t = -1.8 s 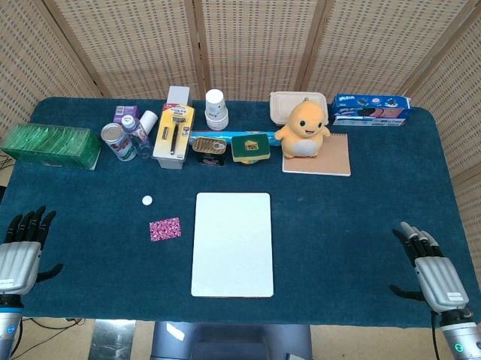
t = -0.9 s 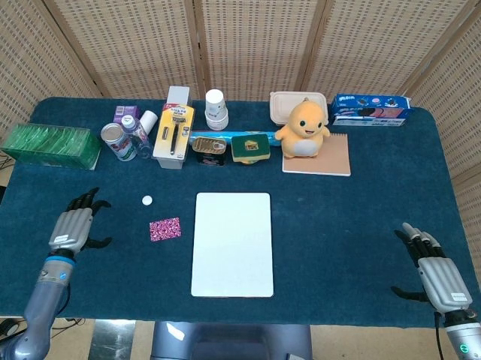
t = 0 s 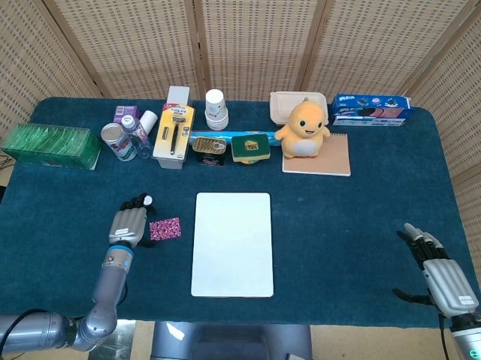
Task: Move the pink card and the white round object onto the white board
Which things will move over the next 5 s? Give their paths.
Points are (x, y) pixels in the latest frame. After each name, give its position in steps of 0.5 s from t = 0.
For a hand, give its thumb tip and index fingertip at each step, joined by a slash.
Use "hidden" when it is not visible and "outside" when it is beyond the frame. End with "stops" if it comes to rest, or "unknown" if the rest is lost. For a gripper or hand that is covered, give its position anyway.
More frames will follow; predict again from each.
pink patterned card: (165, 229) (165, 229) (165, 229) (165, 229) (165, 229) (165, 228) (165, 228) (165, 229) (165, 227) (190, 228) (216, 231)
left robot hand: (156, 243)/(156, 214) (161, 244)/(162, 215) (164, 244)/(166, 216) (166, 243)/(166, 216) (166, 243)/(166, 216) (165, 242)/(164, 217) (164, 242)/(162, 218) (162, 244)/(161, 219) (161, 241)/(160, 216) (185, 241)/(186, 217) (211, 243)/(213, 219)
right robot hand: (393, 290)/(397, 232) (394, 289)/(399, 230) (396, 288)/(401, 229) (396, 288)/(402, 229) (397, 287)/(402, 228) (397, 286)/(402, 228) stops

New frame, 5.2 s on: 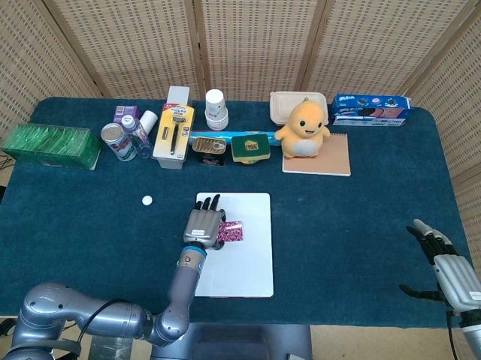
pink patterned card: (227, 232) (228, 242) stops
small white disc: (147, 200) (147, 200) (147, 200) (147, 200) (147, 200) (147, 200) (147, 200) (149, 201) (153, 202) (186, 211) (226, 237)
left robot hand: (222, 244)/(224, 220) (216, 246)/(223, 196) (153, 224)/(151, 177) (144, 217)/(142, 188) (145, 214)/(143, 191) (148, 212)/(146, 193) (147, 210)/(146, 194) (147, 210)/(147, 195) (152, 211)/(151, 195) (182, 222)/(184, 202) (222, 246)/(227, 229)

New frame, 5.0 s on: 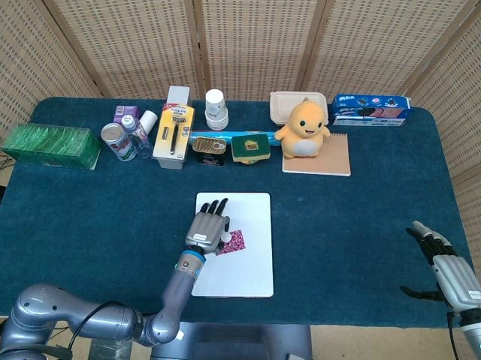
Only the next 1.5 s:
left robot hand: (222, 246)/(227, 229) (223, 249)/(229, 232) (221, 251)/(227, 227) (216, 247)/(228, 198)

